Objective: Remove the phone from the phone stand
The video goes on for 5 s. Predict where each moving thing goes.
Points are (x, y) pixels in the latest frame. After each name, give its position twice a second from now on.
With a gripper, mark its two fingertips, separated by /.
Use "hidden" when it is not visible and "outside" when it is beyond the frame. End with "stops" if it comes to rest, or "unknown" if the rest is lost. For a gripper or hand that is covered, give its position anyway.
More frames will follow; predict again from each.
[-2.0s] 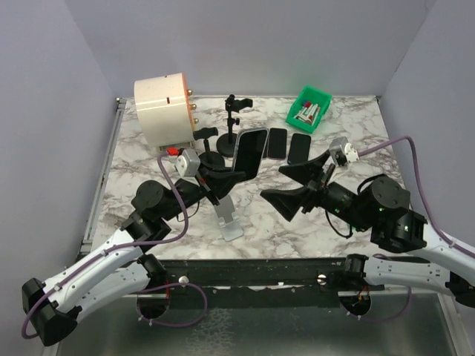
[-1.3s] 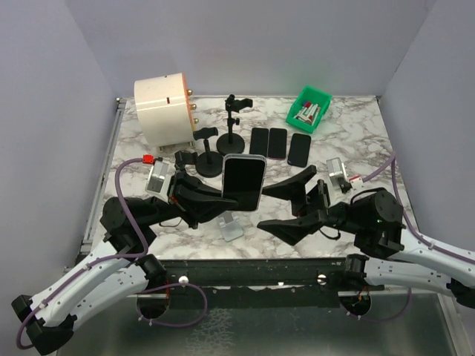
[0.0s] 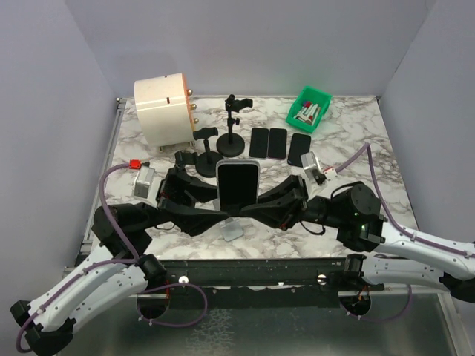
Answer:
black phone with silver rim: (237, 188) (247, 140) (281, 144) (315, 147) (322, 149) (318, 150) (317, 149) (317, 150) (318, 151) stops
robot's left gripper: (230, 190)/(228, 211) (193, 160)/(207, 191) (167, 151)/(196, 161) (171, 156)/(200, 167) (181, 159)/(208, 170) stops
robot's right gripper: (241, 207)/(241, 204) (250, 160)/(252, 158) (316, 150)/(318, 151) (317, 159)/(319, 160) (318, 164)/(319, 165) (316, 159)/(317, 160) (314, 159)/(316, 160) (315, 160)/(316, 161) (316, 162)/(321, 167) (319, 162)/(324, 167) (323, 162)/(328, 167)

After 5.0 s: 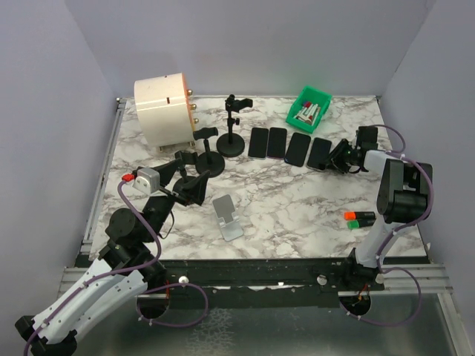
silver folding phone stand: (228, 217) (228, 217) (228, 217) (228, 217) (228, 217) (228, 217) (228, 217) (224, 220) (217, 225) (200, 224) (175, 225)
robot's left gripper: (181, 158)/(208, 170) (181, 159)/(208, 170) (182, 159)/(209, 170) (182, 159)/(209, 170) (182, 159)/(209, 170) (176, 157)/(204, 169) (177, 157)/(205, 169) (178, 157)/(206, 169) (175, 157)/(203, 169) (156, 166)/(185, 176) (138, 176)/(166, 184)
robot's right gripper: (323, 162)/(328, 167) (328, 160)/(335, 165) (325, 153)/(332, 157) (319, 151)/(325, 155) (312, 127)/(321, 130) (260, 176)/(266, 171) (232, 194)/(237, 189) (224, 199)/(227, 196) (221, 206)/(221, 206) (205, 206)/(205, 206) (178, 208)/(178, 208)

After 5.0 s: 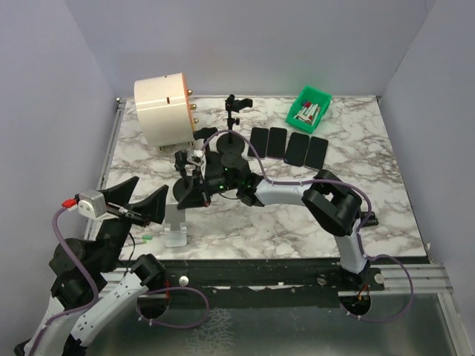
silver folding phone stand: (175, 225) (165, 221) (166, 225) (185, 229) (201, 230) (215, 227) (229, 224) (233, 214) (235, 201) (236, 193) (238, 194)
robot's left gripper: (138, 176)/(166, 185) (139, 178)/(167, 186) (139, 178)/(167, 186) (148, 181)/(177, 192) (185, 190)/(204, 217) (220, 206)/(228, 232) (222, 200)/(233, 229) (233, 217)/(233, 219) (231, 198)/(232, 199) (229, 182)/(231, 182) (231, 180)/(233, 180)
robot's right gripper: (177, 208)/(177, 208) (164, 207)/(164, 206) (167, 210)/(167, 210) (183, 216)/(183, 216) (215, 217)/(215, 217) (233, 215)/(233, 214) (236, 216)/(236, 215) (237, 218)/(237, 217) (243, 211)/(255, 185) (259, 199)/(277, 179) (263, 196)/(282, 178)

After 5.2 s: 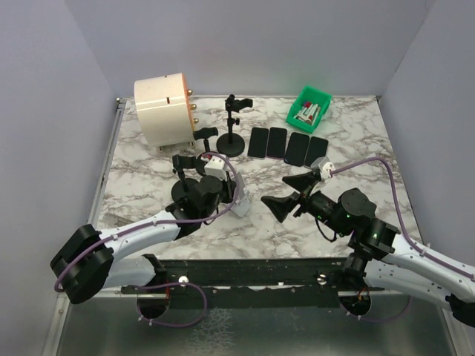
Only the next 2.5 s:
robot's left gripper: (232, 181)/(234, 182) (220, 175)/(240, 178) (203, 156)/(231, 155) (195, 161)/(223, 153) (217, 141)/(247, 143) (202, 113)/(235, 117)
robot's right gripper: (263, 196)/(282, 177) (264, 197)/(283, 179) (275, 180)/(299, 169) (287, 162)/(316, 165) (301, 153)/(330, 159) (330, 116)/(361, 118)

